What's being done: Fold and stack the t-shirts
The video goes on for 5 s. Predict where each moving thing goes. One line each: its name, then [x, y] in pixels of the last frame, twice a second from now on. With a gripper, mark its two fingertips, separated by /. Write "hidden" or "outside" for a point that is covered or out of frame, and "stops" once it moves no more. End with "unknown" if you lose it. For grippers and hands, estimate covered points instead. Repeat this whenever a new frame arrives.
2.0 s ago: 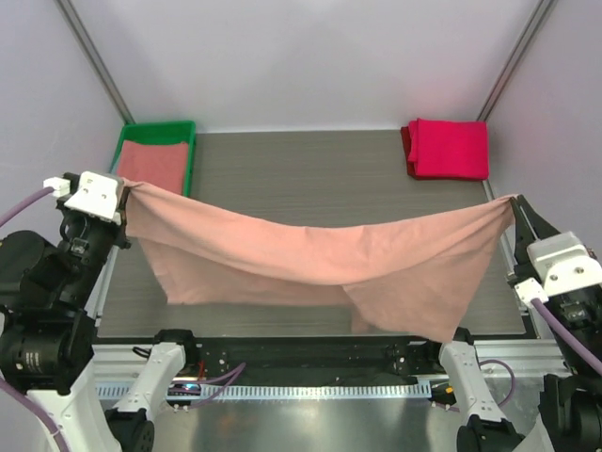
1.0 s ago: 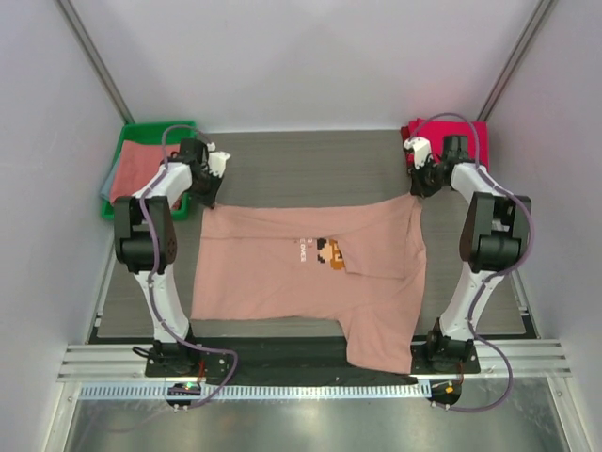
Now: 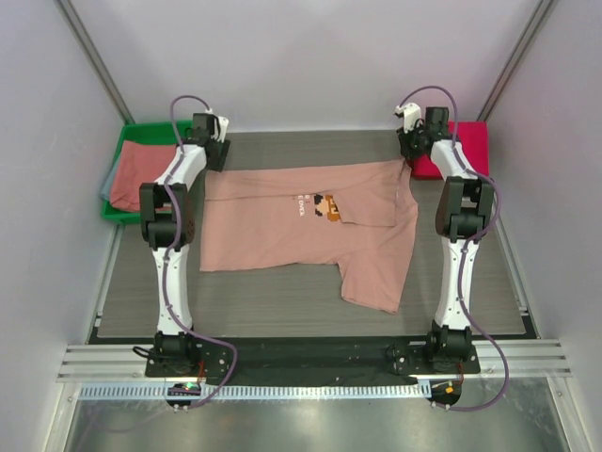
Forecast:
robot's left gripper: [200, 163]/[217, 168] [178, 150]/[201, 157] [193, 200]/[212, 208] [197, 206]/[214, 214] [196, 210]/[212, 218] [191, 216]/[207, 224] [192, 217]/[208, 225] [190, 221]/[205, 228] [196, 258]/[206, 260] [198, 269]/[208, 272] [205, 271]/[205, 271]
robot's right gripper: [402, 153]/[407, 150] [401, 170]/[408, 163] [399, 294]/[397, 284] [397, 314]/[392, 305] [397, 318]/[393, 312] [398, 321]/[393, 313] [397, 319]/[391, 310] [393, 304]/[393, 304] [394, 275]/[394, 275] stops

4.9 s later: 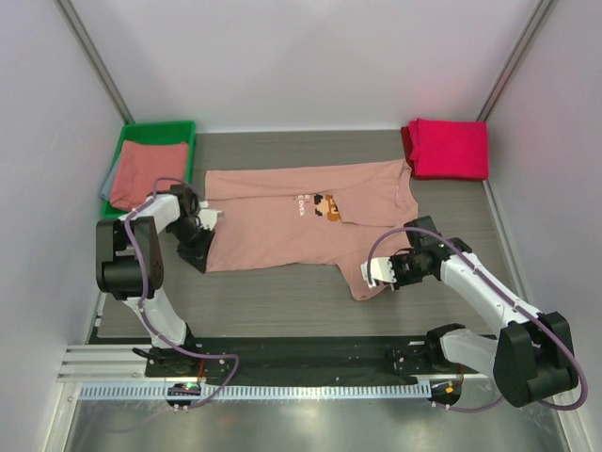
salmon pink t-shirt: [314, 222] [313, 220] [311, 207] [310, 201] stops
robot's left gripper: [204, 271]/[205, 271] [204, 260]/[204, 260] [203, 229]/[203, 229] [203, 206]/[204, 206] [204, 195]/[204, 195] [196, 188]/[206, 190] [222, 204]/[229, 207] [217, 206]/[224, 209] [217, 206]/[223, 209] [207, 195]/[216, 203] [209, 212]/[215, 220]
robot's right gripper: [393, 275]/[393, 275] [395, 241]/[395, 241] [399, 190]/[400, 190] [399, 164]/[400, 164] [394, 152]/[394, 152] [386, 146]/[393, 139] [368, 181]/[374, 175] [368, 189]/[375, 182] [367, 181]/[367, 180] [360, 166]/[367, 159] [366, 173]/[370, 170]

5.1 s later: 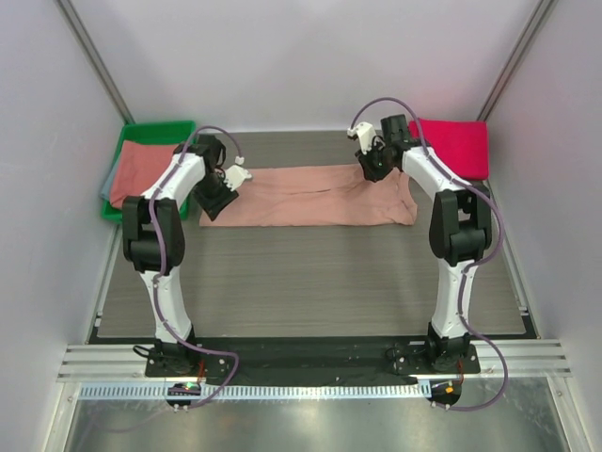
salmon pink t-shirt: [310, 196] [310, 196] [310, 196] [310, 196] [307, 203] [290, 226] [285, 230] [286, 230] [288, 231] [290, 225] [290, 224]
robot's left gripper: [208, 212]/[215, 220] [204, 214]/[210, 223] [202, 214]/[206, 225] [206, 220]/[209, 229] [203, 240]/[203, 240] [184, 281]/[184, 281] [189, 290]/[189, 291] [208, 288]/[208, 289] [265, 298]/[265, 301] [324, 292]/[325, 296] [258, 196]/[274, 209]
robot's right gripper: [365, 178]/[368, 175] [351, 162]/[355, 158] [353, 153]/[358, 148] [357, 155]/[362, 150] [369, 164]/[375, 158] [383, 184]/[391, 178] [367, 206]/[375, 200] [361, 193]/[366, 189] [343, 157]/[349, 151] [332, 143]/[342, 134] [348, 125]/[364, 121]

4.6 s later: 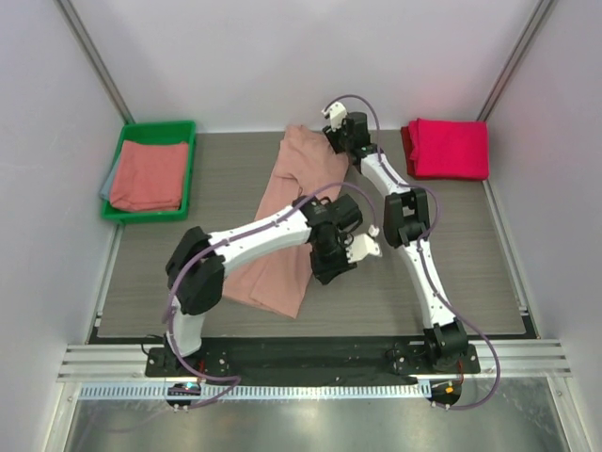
salmon pink t-shirt: [290, 224] [290, 224] [290, 224] [290, 224] [292, 225] [300, 229] stops
robot's left gripper: [326, 276]/[326, 282] [240, 202]/[258, 209] [214, 257]/[228, 254] [214, 271]/[227, 268] [214, 267]/[227, 264] [231, 284]/[241, 279] [244, 295]/[253, 290] [250, 303]/[257, 300] [248, 306]/[255, 303] [242, 308]/[252, 304] [250, 308]/[251, 308]
robot's right gripper: [331, 141]/[342, 132] [355, 124]/[371, 124] [312, 281]/[324, 284] [293, 302]/[303, 307] [297, 311]/[298, 311] [325, 315]/[325, 315] [330, 313]/[330, 313] [325, 307]/[325, 307] stops

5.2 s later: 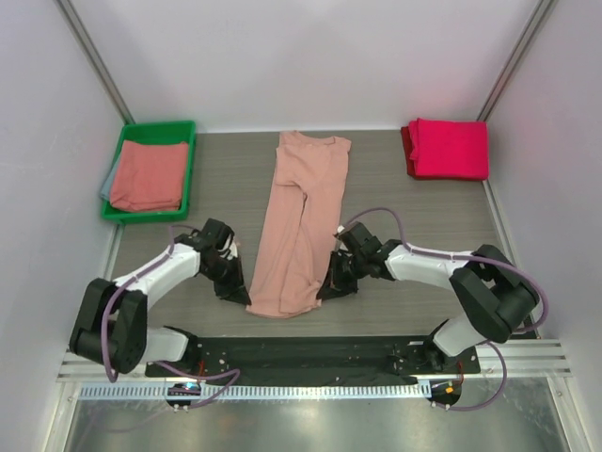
salmon pink t-shirt: [301, 226] [305, 199] [308, 194] stops
robot's left gripper: [249, 302]/[249, 302] [258, 230]/[258, 230] [270, 195]/[270, 195] [273, 190]/[273, 190] [271, 188]/[272, 188] [238, 191]/[261, 188] [253, 243]/[267, 234] [258, 238]/[270, 230] [264, 238]/[274, 230] [270, 236]/[272, 235] [270, 216]/[271, 216]
robot's right gripper: [320, 296]/[320, 296] [318, 238]/[318, 238] [341, 218]/[341, 218] [339, 206]/[340, 206] [336, 199]/[337, 199] [351, 200]/[361, 207] [333, 239]/[342, 247] [332, 245]/[340, 253] [330, 245]/[337, 253] [333, 249]/[334, 249] [339, 234]/[339, 234]

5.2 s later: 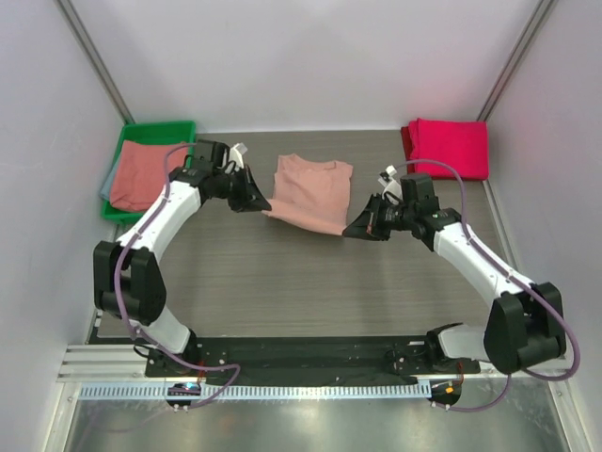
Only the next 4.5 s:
salmon pink t-shirt: [311, 194] [311, 195] [311, 190] [313, 186] [313, 186] [310, 186] [306, 187] [302, 187] [324, 185] [366, 174]
robot's left gripper: [269, 207]/[269, 207] [269, 213]/[269, 213] [284, 155]/[287, 154] [274, 162]/[288, 159] [293, 190]/[298, 186] [297, 207]/[302, 202] [308, 217]/[314, 213] [306, 219]/[311, 216] [267, 183]/[273, 181] [270, 184]/[277, 182]
robot's right gripper: [345, 233]/[346, 233] [347, 229]/[348, 229] [353, 162]/[353, 162] [351, 172]/[363, 178] [345, 188]/[357, 197] [331, 182]/[340, 191] [326, 182]/[333, 189] [323, 186]/[325, 189] [340, 181]/[341, 181] [389, 165]/[391, 165]

